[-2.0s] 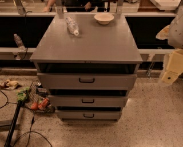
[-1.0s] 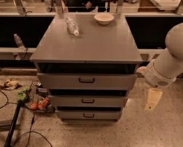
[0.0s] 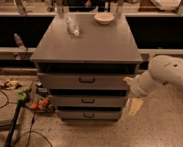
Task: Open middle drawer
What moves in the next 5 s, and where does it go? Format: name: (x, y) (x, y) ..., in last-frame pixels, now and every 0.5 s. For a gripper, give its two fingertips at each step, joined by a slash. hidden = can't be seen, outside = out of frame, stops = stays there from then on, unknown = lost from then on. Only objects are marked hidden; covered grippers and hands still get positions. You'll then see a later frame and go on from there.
robot gripper: (124, 79)/(131, 115) (119, 86)/(125, 120) (117, 89)/(122, 122) (116, 92)/(120, 123) (114, 96)/(117, 126) (112, 96)/(116, 124) (112, 95)/(115, 122) (112, 94)/(114, 121) (112, 93)/(114, 119) (110, 94)/(111, 114) (111, 98)/(111, 111)

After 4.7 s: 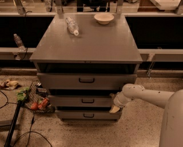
gray drawer with black handle: (88, 100) (88, 103) (87, 105) (87, 105) (87, 106) (87, 107) (87, 107) (87, 107) (87, 108) (87, 110) (87, 112)
robot gripper: (110, 94)/(110, 112) (111, 100)/(111, 110) (111, 104)/(111, 111) (111, 105)/(112, 111) (112, 106)/(114, 117) (113, 105)/(116, 124) (112, 101)/(118, 127) (112, 104)/(116, 128) (113, 109)/(116, 125) (115, 116)/(116, 124) (116, 120)/(117, 123)

